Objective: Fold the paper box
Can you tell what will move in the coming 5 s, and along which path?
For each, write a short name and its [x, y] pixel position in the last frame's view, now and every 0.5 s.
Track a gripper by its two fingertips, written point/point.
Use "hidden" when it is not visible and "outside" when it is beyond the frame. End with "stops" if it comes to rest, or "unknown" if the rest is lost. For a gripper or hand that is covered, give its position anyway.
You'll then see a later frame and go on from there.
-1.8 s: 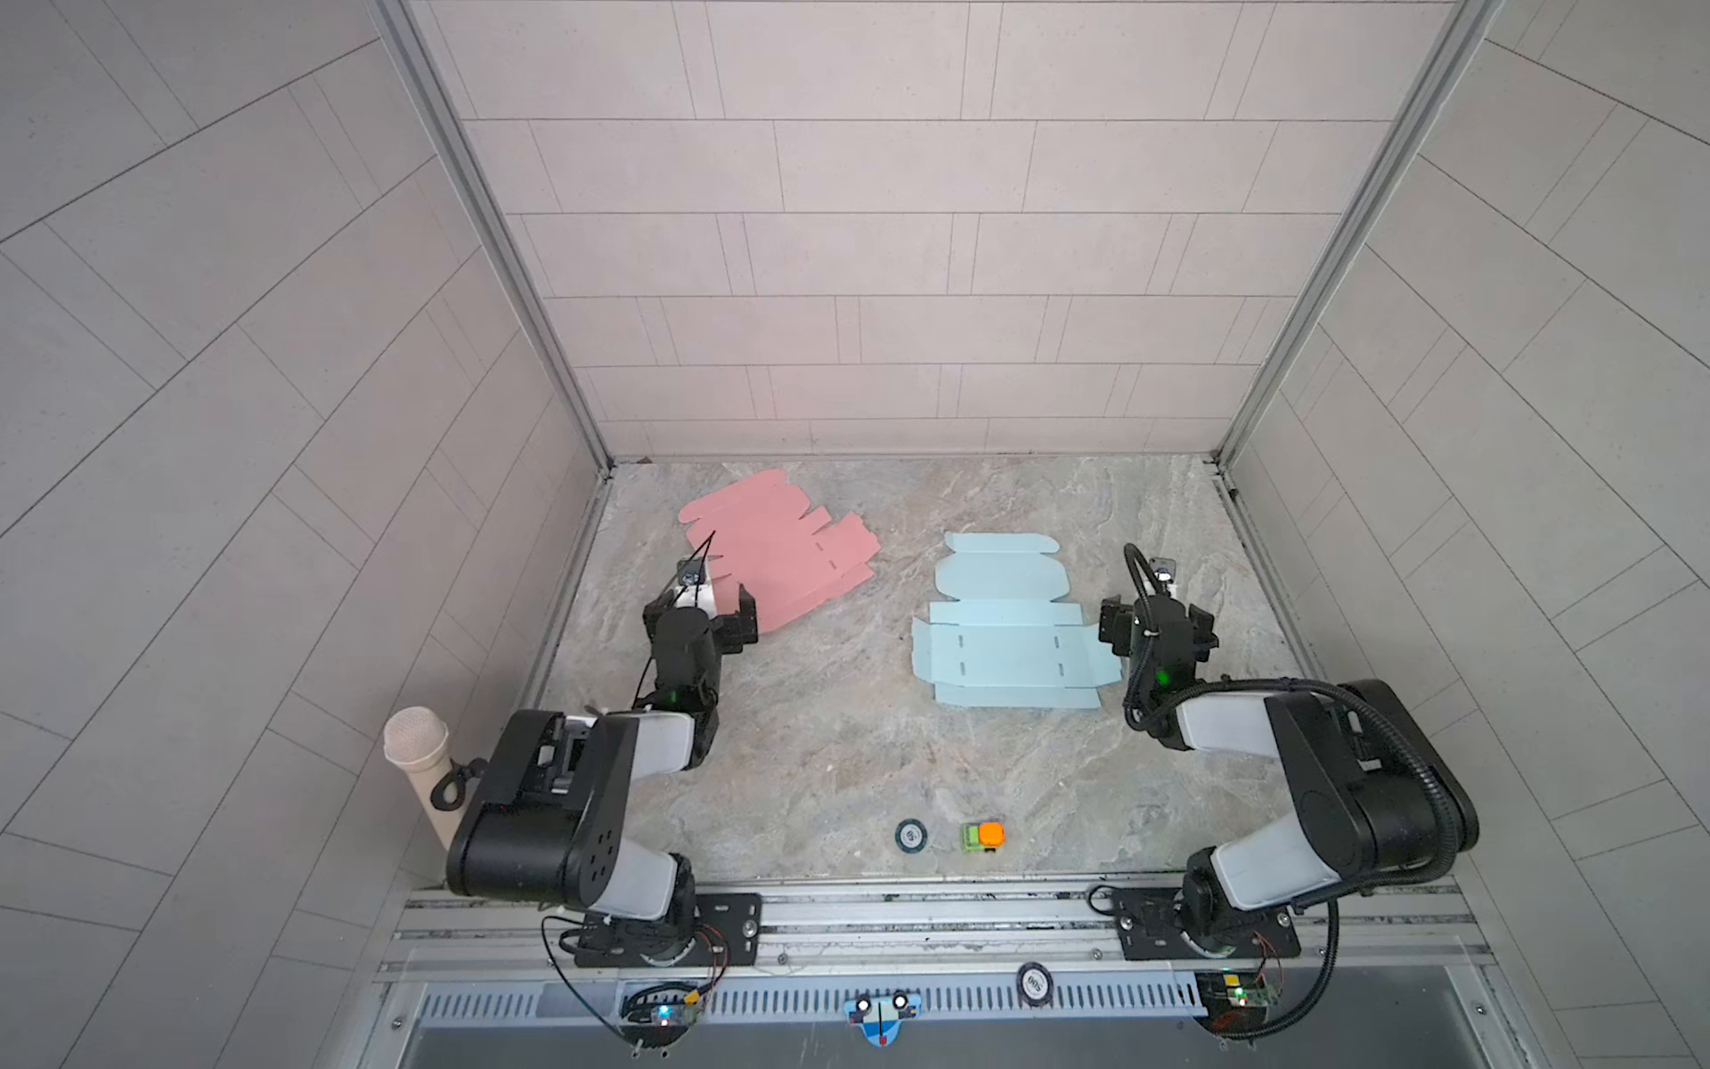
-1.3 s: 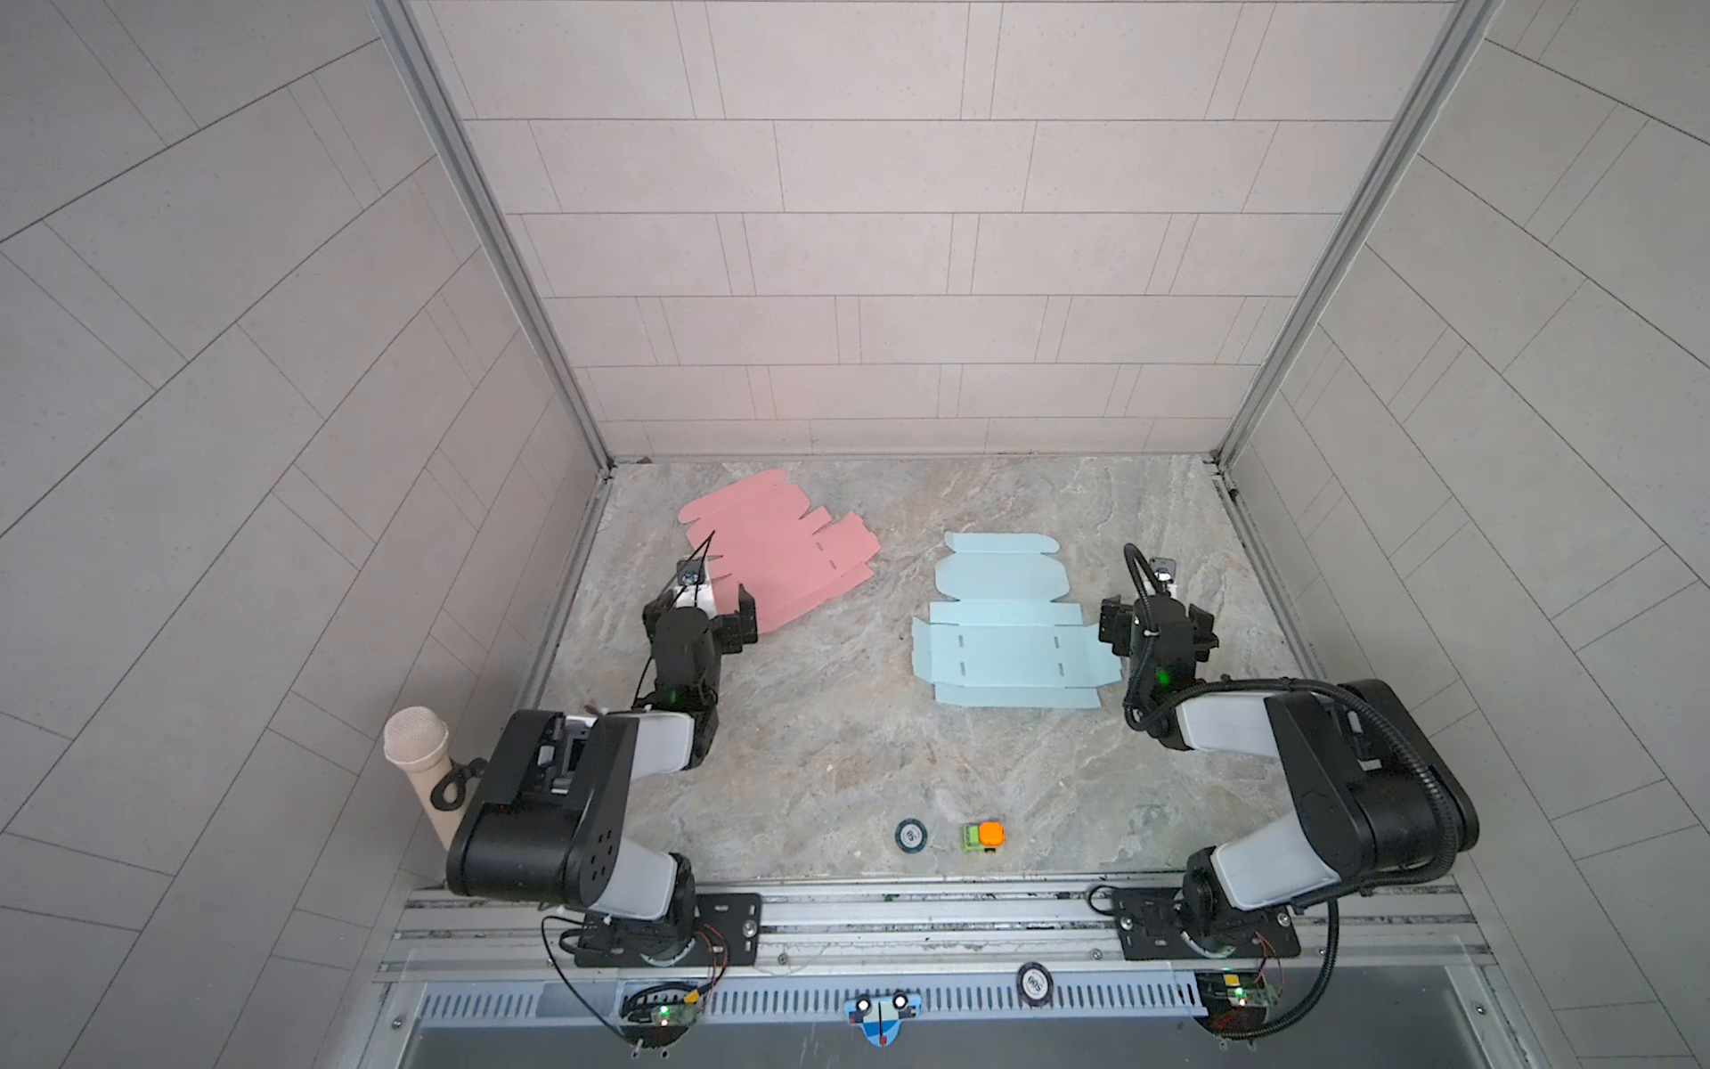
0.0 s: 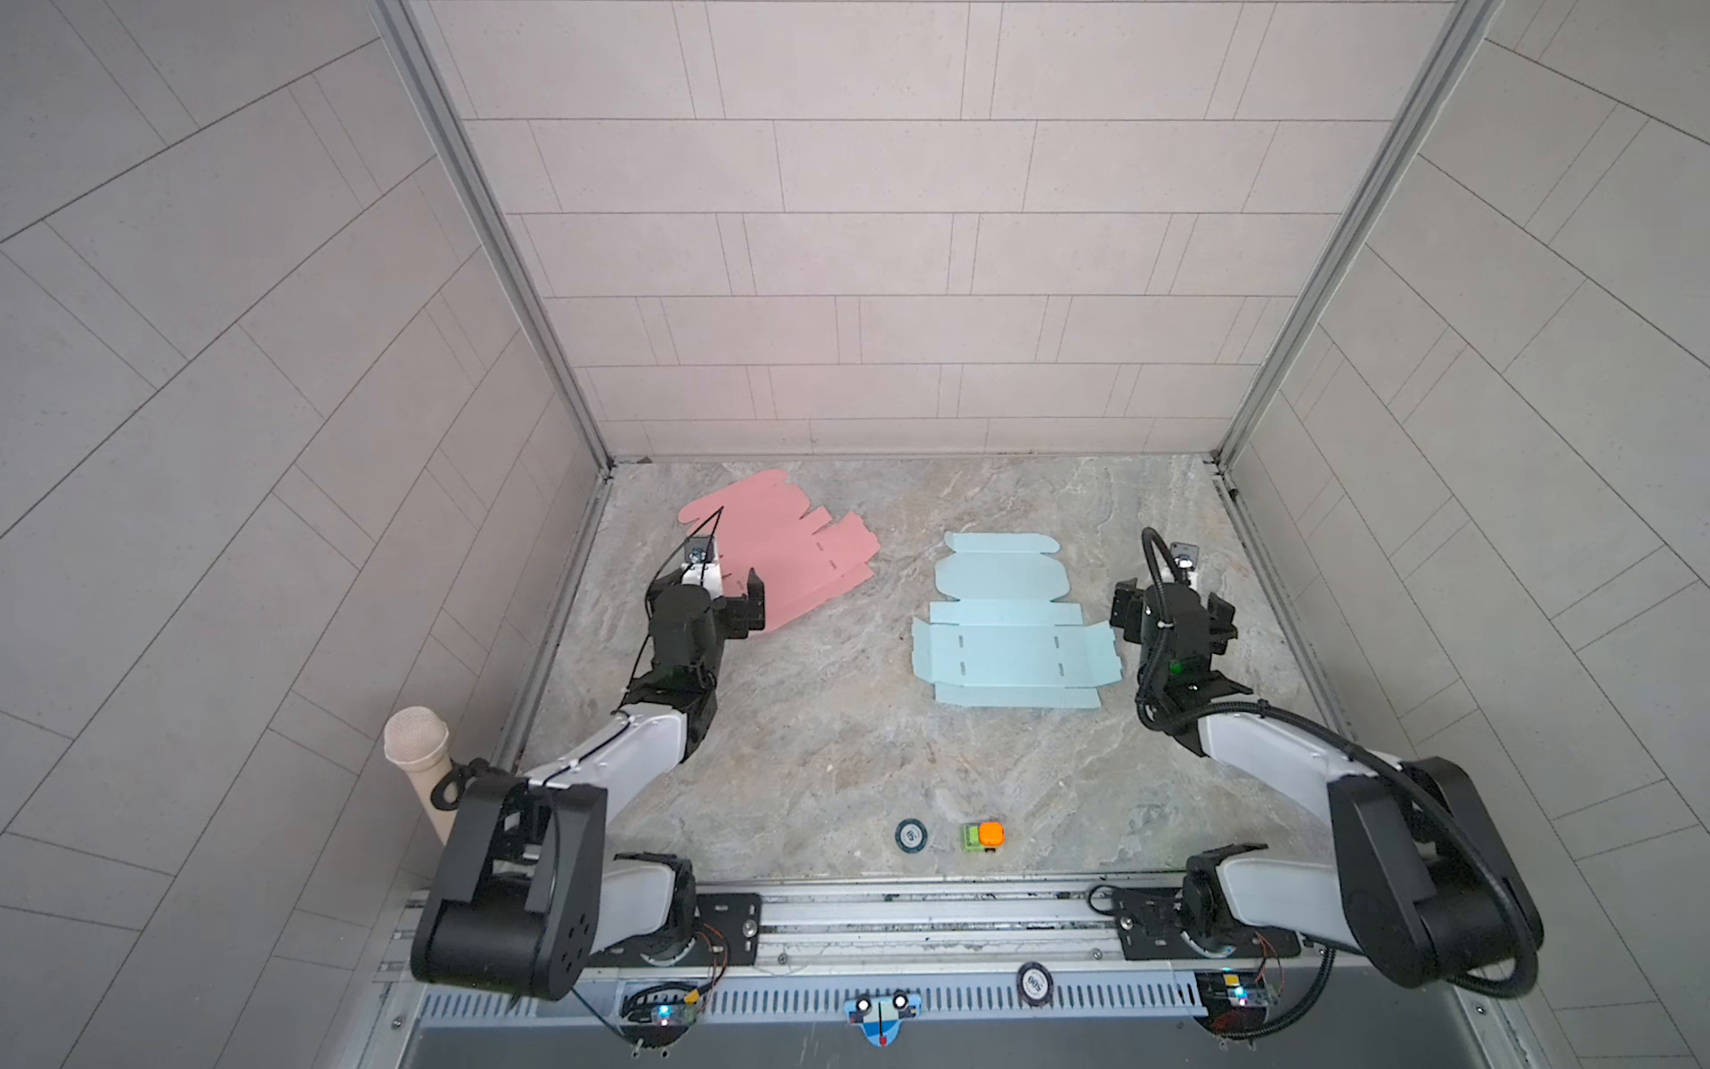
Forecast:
pink paper box blank: [778, 556] [778, 556] [778, 556] [778, 556] [778, 556] [778, 556] [778, 556] [778, 556] [780, 558] [819, 589] [864, 619]
light blue paper box blank: [1010, 625] [1010, 625] [1010, 625] [1010, 625] [1010, 625] [1079, 619] [1130, 615] stops
left gripper: [673, 569]/[753, 569] [756, 576]/[805, 593] [838, 583]/[856, 616] [892, 603]/[898, 639] [928, 633]/[933, 661] [1008, 634]/[1012, 659] [1021, 616]/[1029, 648] [865, 541]/[878, 576] [840, 528]/[851, 563] [883, 568]/[895, 603] [910, 582]/[924, 617]
right gripper: [1122, 583]/[1224, 599] [1068, 645]/[1128, 633] [1013, 707]/[1032, 668] [1000, 729]/[1002, 677] [1015, 723]/[1015, 670] [1036, 719]/[1038, 667] [1050, 714]/[1053, 662] [1018, 714]/[1016, 660] [1006, 711]/[1003, 658] [1006, 714]/[1004, 661] [994, 721]/[993, 671]

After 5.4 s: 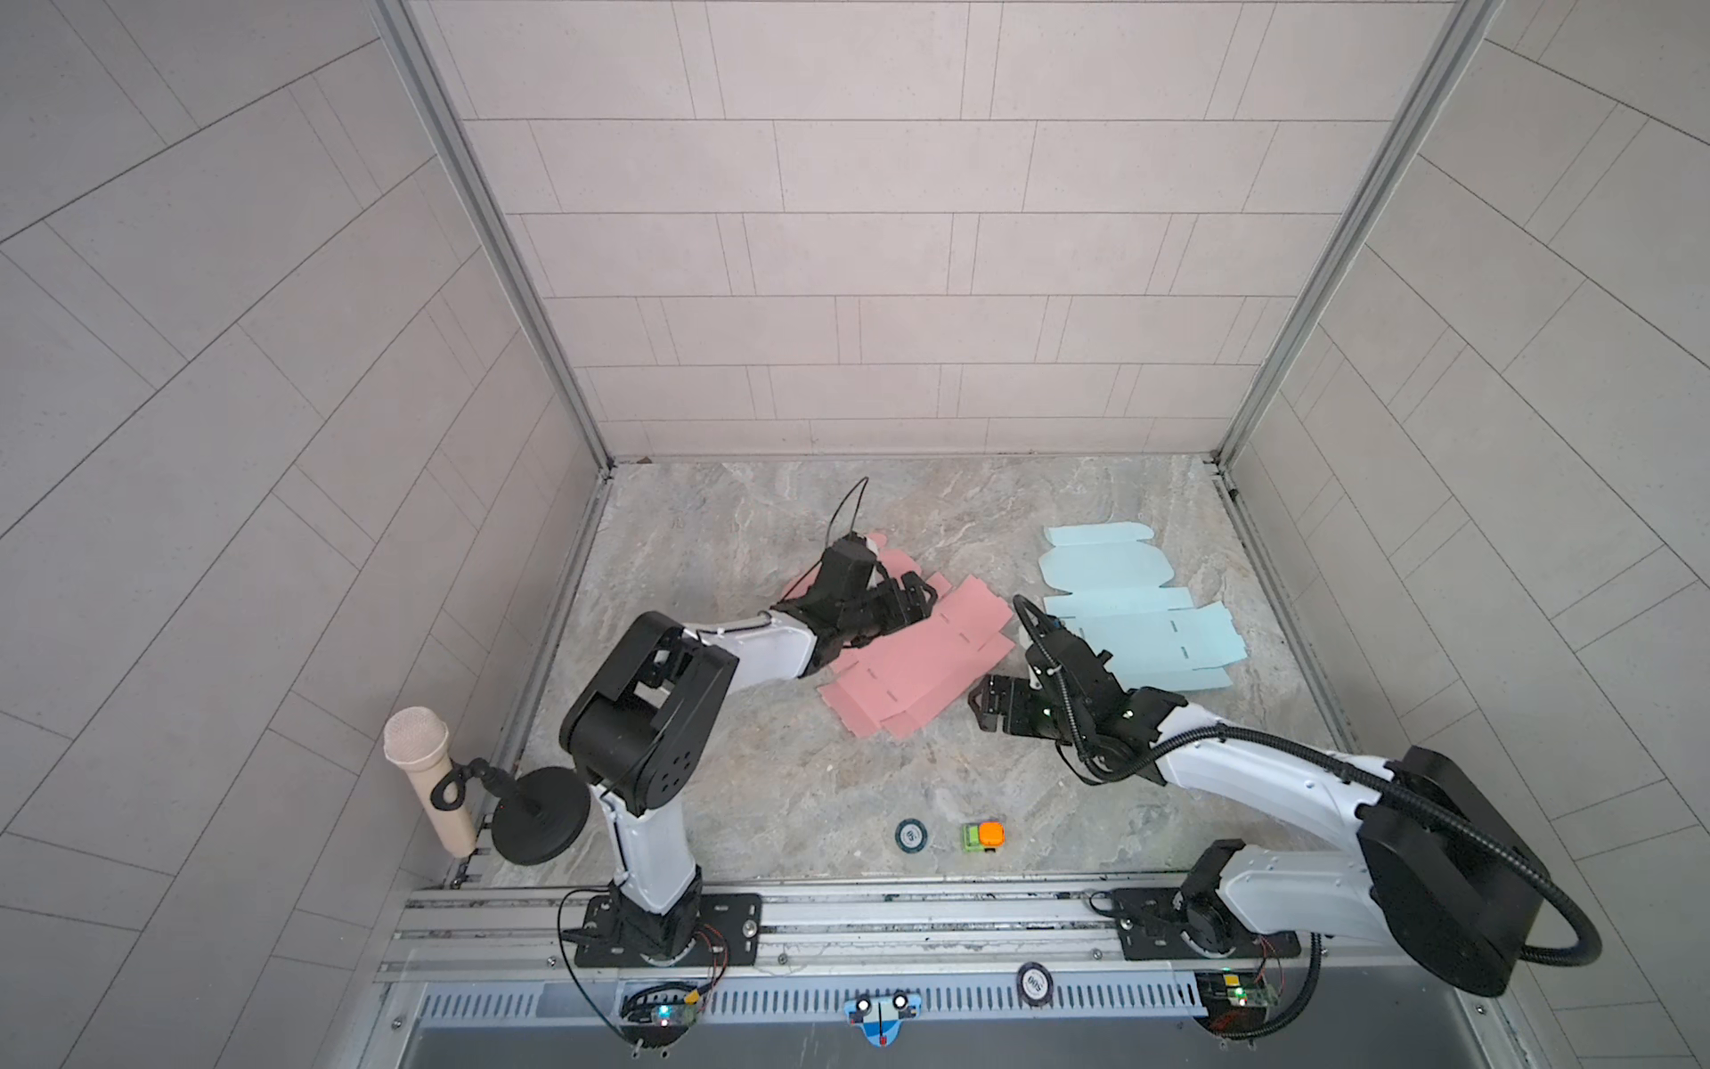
pink paper box blank: [898, 639] [897, 642] [895, 646] [892, 661] [889, 676] stops
left gripper: [919, 575]/[935, 609] [898, 593]/[910, 626] [878, 611]/[884, 643] [879, 641]/[883, 676] [883, 668]/[886, 705] [882, 671]/[883, 708] [882, 672]/[882, 708] [882, 673]/[882, 708] [882, 673]/[882, 708] [882, 675]/[880, 710] [870, 681]/[868, 716]
right gripper: [975, 727]/[978, 681] [959, 707]/[963, 667] [944, 688]/[949, 652] [945, 674]/[949, 640] [954, 670]/[957, 634] [960, 679]/[963, 644] [958, 681]/[962, 649] [958, 683]/[964, 654] [961, 686]/[967, 657] [964, 683]/[969, 654] [971, 673]/[973, 641]

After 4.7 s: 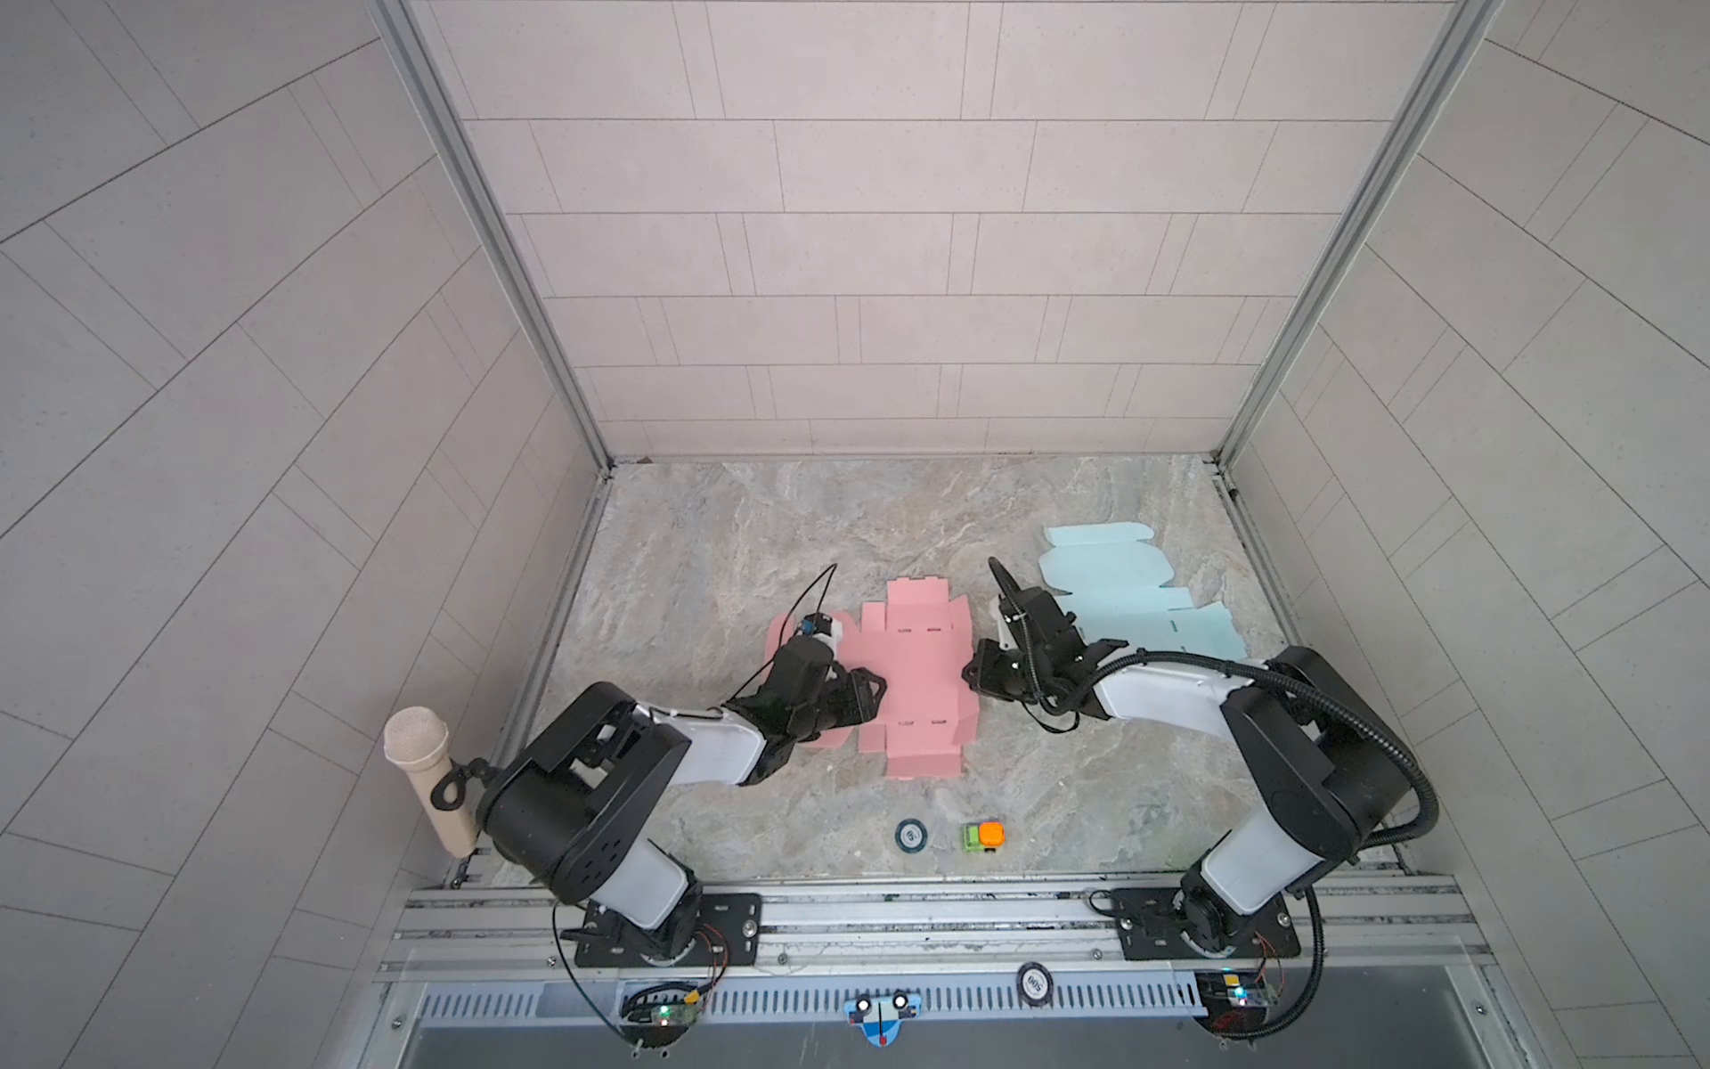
pink paper box blank: [884, 679] [890, 673] [882, 698] [875, 708] [868, 719] [868, 719] [871, 714] [871, 714] [871, 716] [875, 723] [879, 730]
left gripper: [882, 676]/[879, 711] [863, 684]/[860, 719] [868, 620]/[871, 649] [879, 593]/[882, 620] [890, 567]/[892, 591] [895, 593]/[898, 615] [884, 609]/[884, 633] [820, 615]/[826, 641] [820, 623]/[826, 649] [826, 631]/[830, 656] [831, 639]/[834, 663]
right gripper: [965, 681]/[970, 652] [975, 668]/[975, 633] [959, 673]/[951, 641] [954, 680]/[945, 649] [949, 687]/[938, 657] [949, 684]/[935, 652] [946, 692]/[932, 660] stops

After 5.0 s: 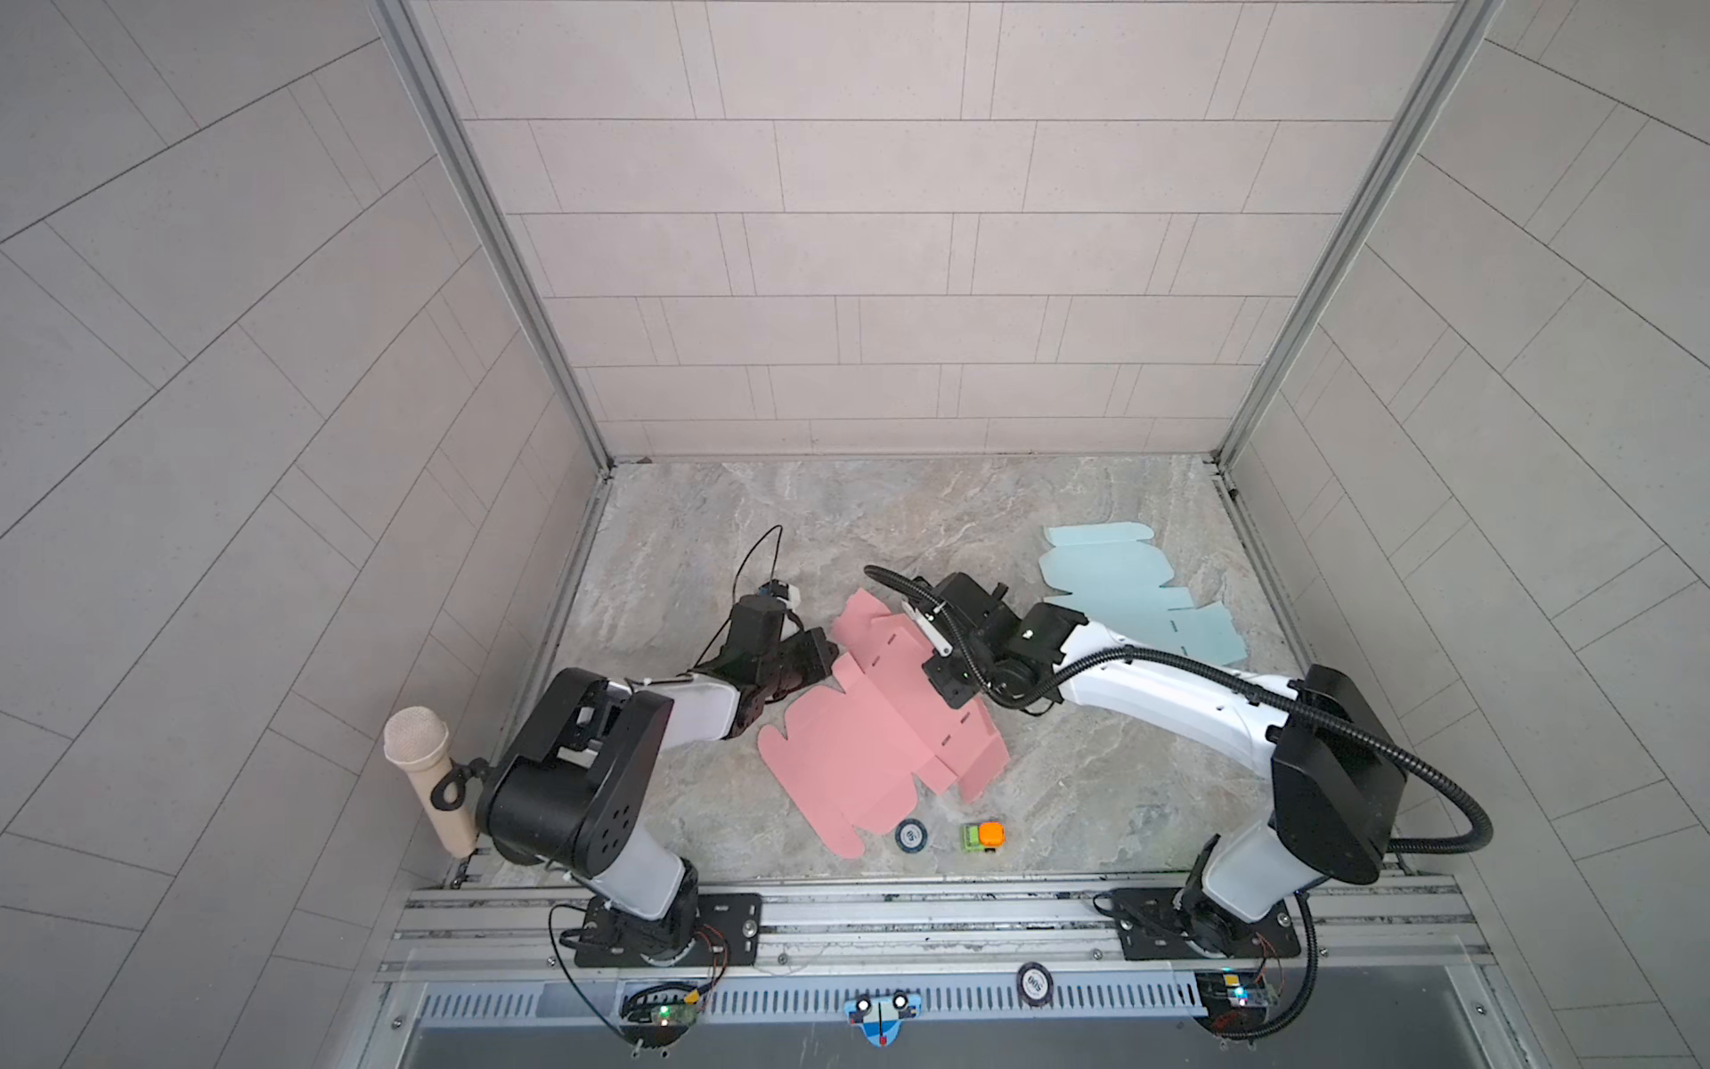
pink paper box blank: [879, 730] [883, 730] [887, 730] [892, 730] [895, 739] [896, 748] [897, 757] stops
small dark round chip: [911, 836] [911, 836] [924, 836] [944, 834] [949, 834] [949, 834] [949, 834] [950, 834] hidden hidden hidden
left gripper: [831, 639]/[834, 663] [846, 656]/[847, 680] [830, 644]/[830, 666] [793, 612]/[793, 630] [797, 600]/[796, 616] [813, 620]/[810, 637] [829, 640]/[824, 658] [838, 665]/[832, 684] [845, 689]/[841, 713] [851, 700]/[848, 733] [858, 706]/[855, 744]
right gripper: [949, 703]/[930, 673] [939, 709]/[918, 679] [934, 686]/[926, 664] [933, 644]/[947, 635] [911, 653]/[930, 649] [911, 661]/[932, 658] [911, 668]/[934, 667] [913, 674]/[937, 675] [912, 676]/[933, 679] stops

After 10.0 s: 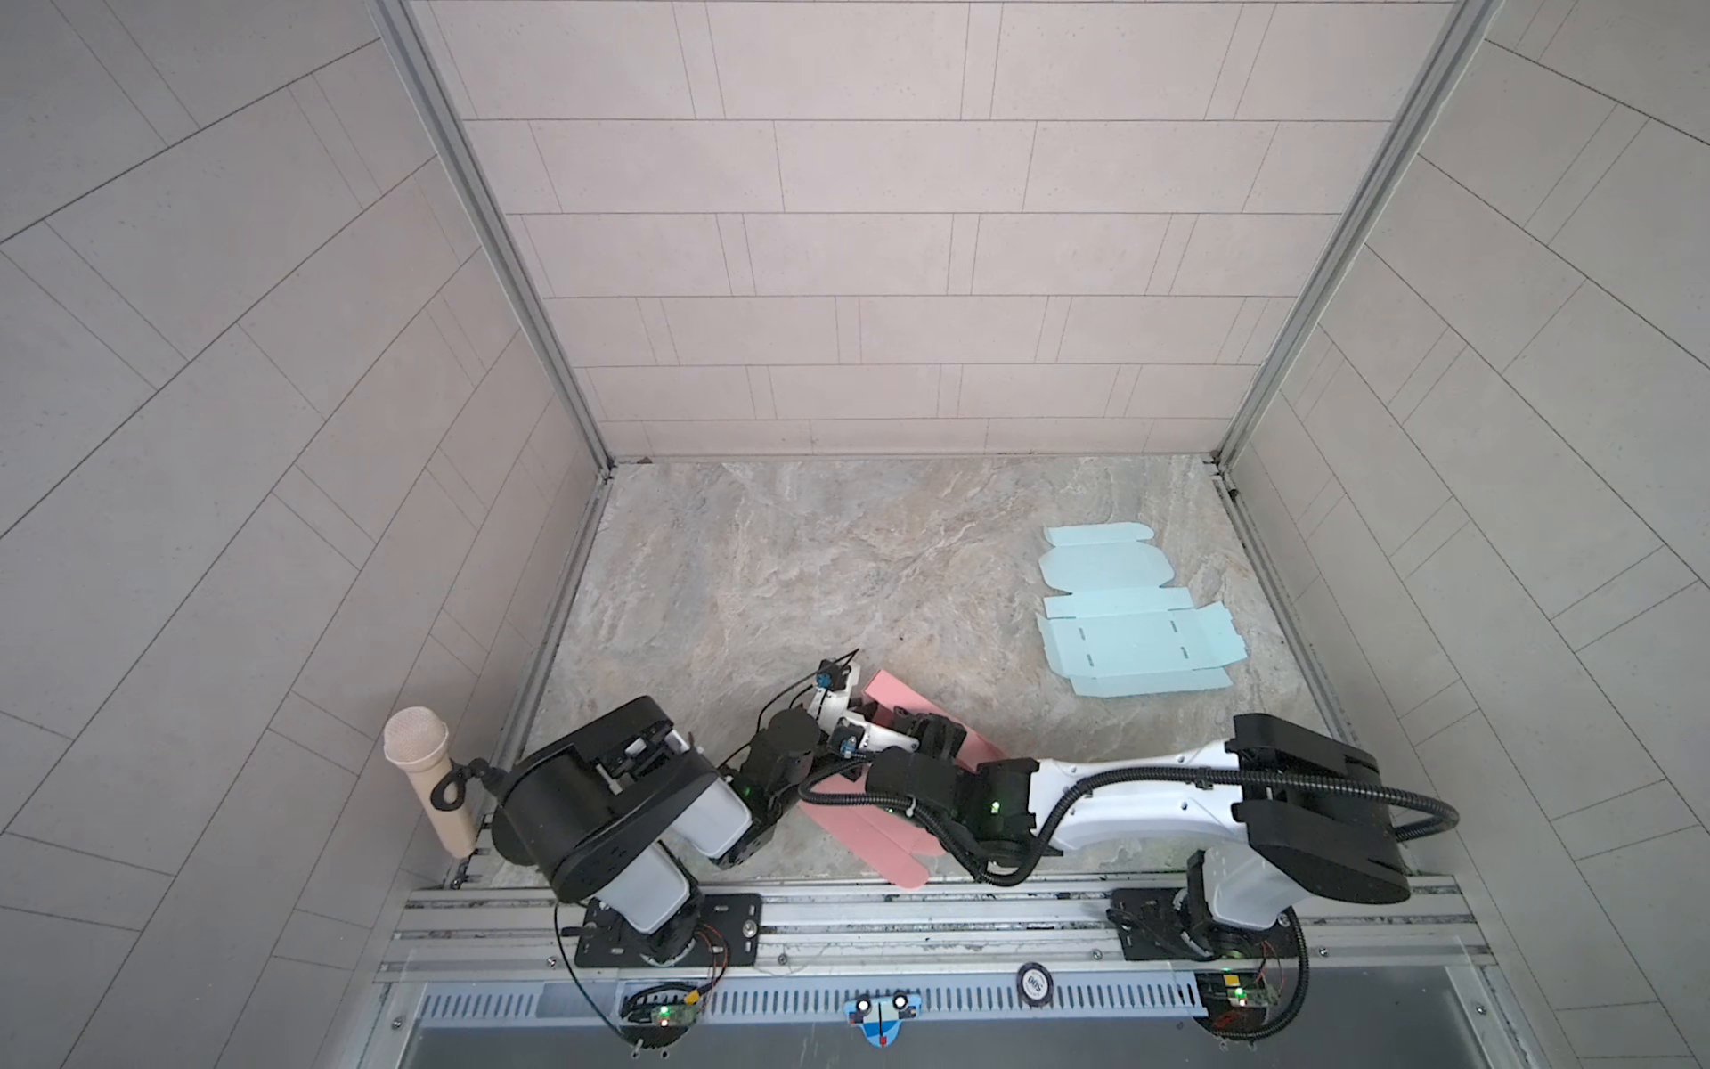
right gripper: [890, 711]/[903, 711] [935, 711]/[957, 706] [943, 706]/[965, 700] [962, 780]/[938, 748] [940, 695]/[916, 655] [915, 697]/[900, 668] [900, 698]/[890, 676] stops

